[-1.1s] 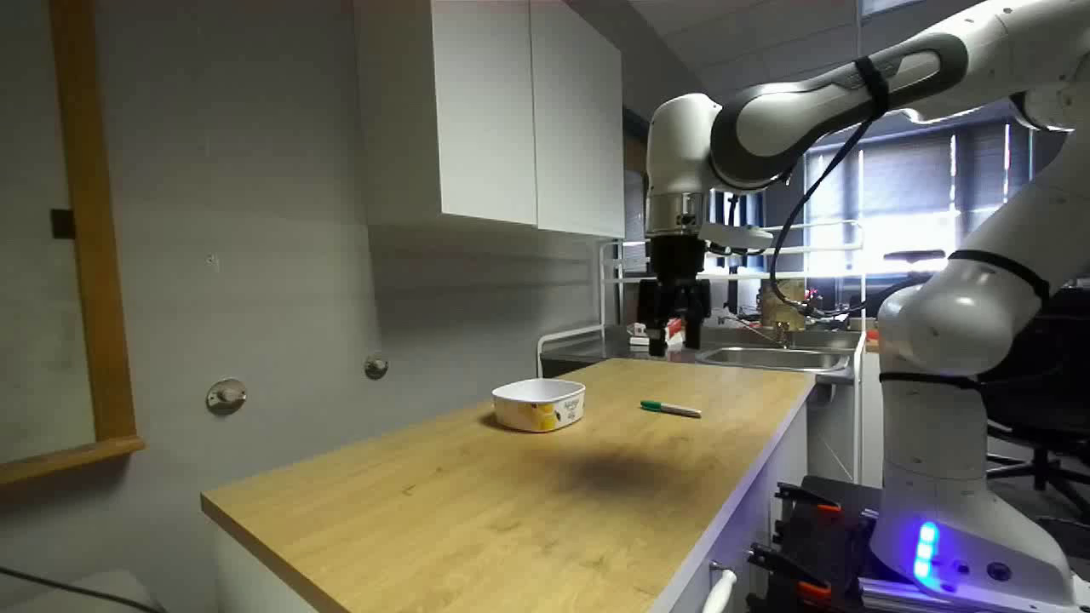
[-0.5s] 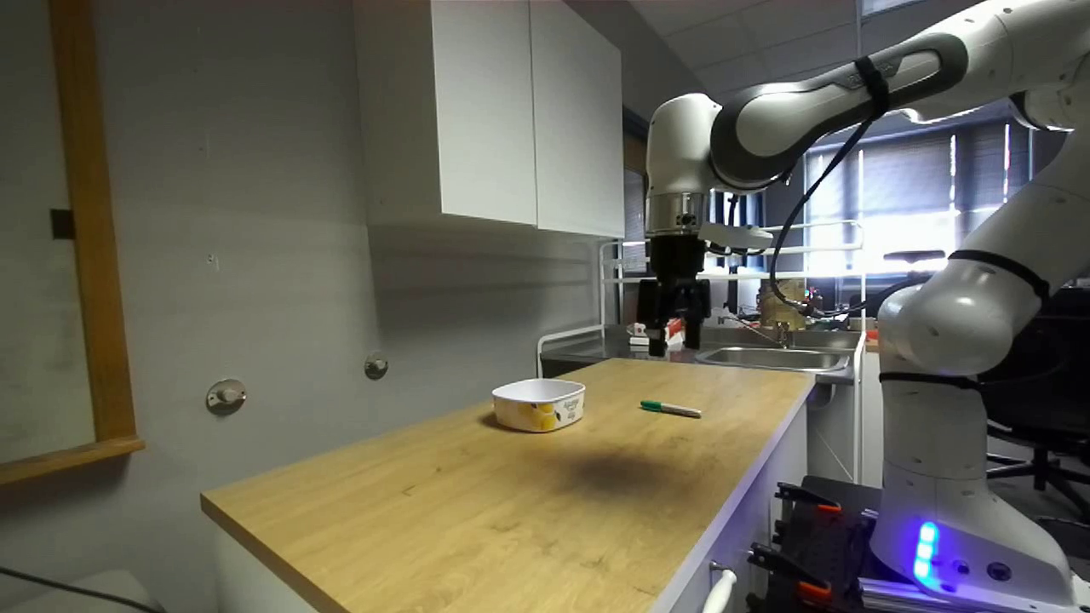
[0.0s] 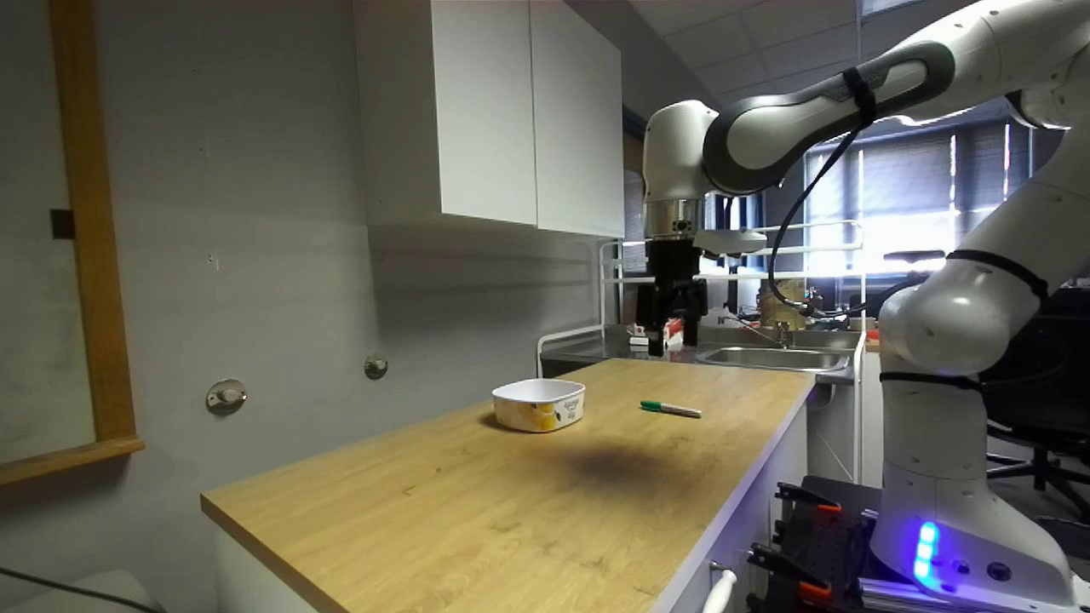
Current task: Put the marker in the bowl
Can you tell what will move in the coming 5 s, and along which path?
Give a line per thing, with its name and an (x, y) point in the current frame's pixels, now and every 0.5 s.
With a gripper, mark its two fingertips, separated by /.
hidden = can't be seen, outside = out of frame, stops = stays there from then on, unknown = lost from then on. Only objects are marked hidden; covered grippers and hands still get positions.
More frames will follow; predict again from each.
green marker: (671, 409) (671, 409) (671, 409) (671, 409) (671, 409) (671, 409) (671, 409) (670, 409) (664, 405) (649, 394) (621, 360)
gripper: (687, 344)/(656, 354) (681, 331)/(648, 335) (680, 349)/(648, 354) (676, 367)/(648, 378) (672, 373)/(647, 385) (672, 394)/(646, 403) (676, 404)/(650, 412) (674, 409)/(661, 412) (672, 409)/(666, 411) (649, 394)/(644, 396) (623, 359)/(617, 360)

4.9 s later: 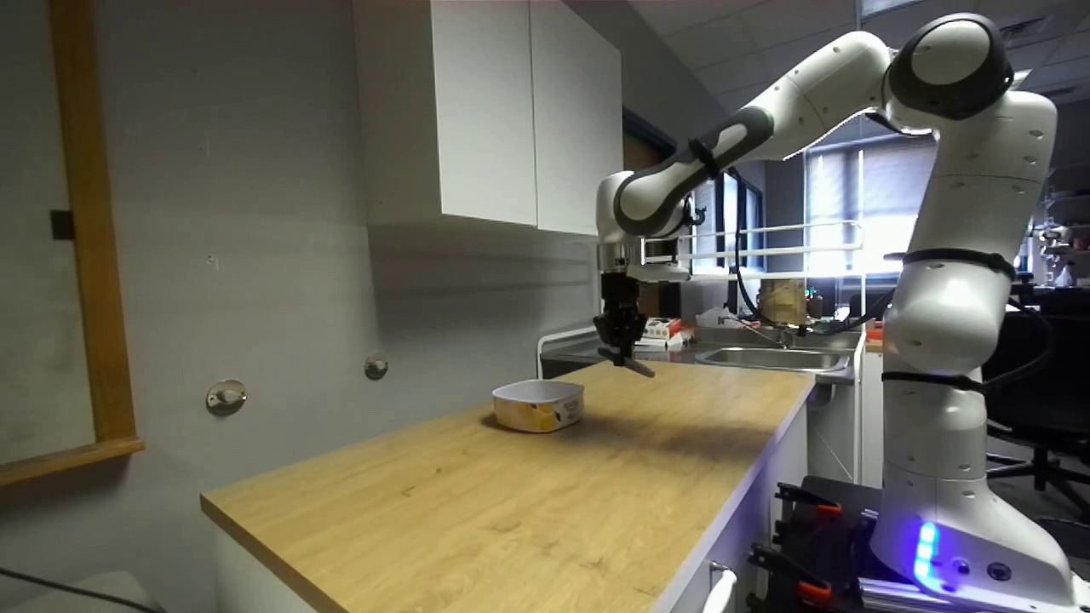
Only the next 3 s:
green marker: (625, 363) (595, 340) (561, 336) (560, 352) (563, 371) (562, 384) hidden
gripper: (626, 363)/(620, 365) (595, 341)/(589, 342) (560, 336)/(554, 338) (551, 339)/(545, 341) (563, 369)/(558, 372) (572, 383)/(563, 388) (581, 376)/(557, 390)

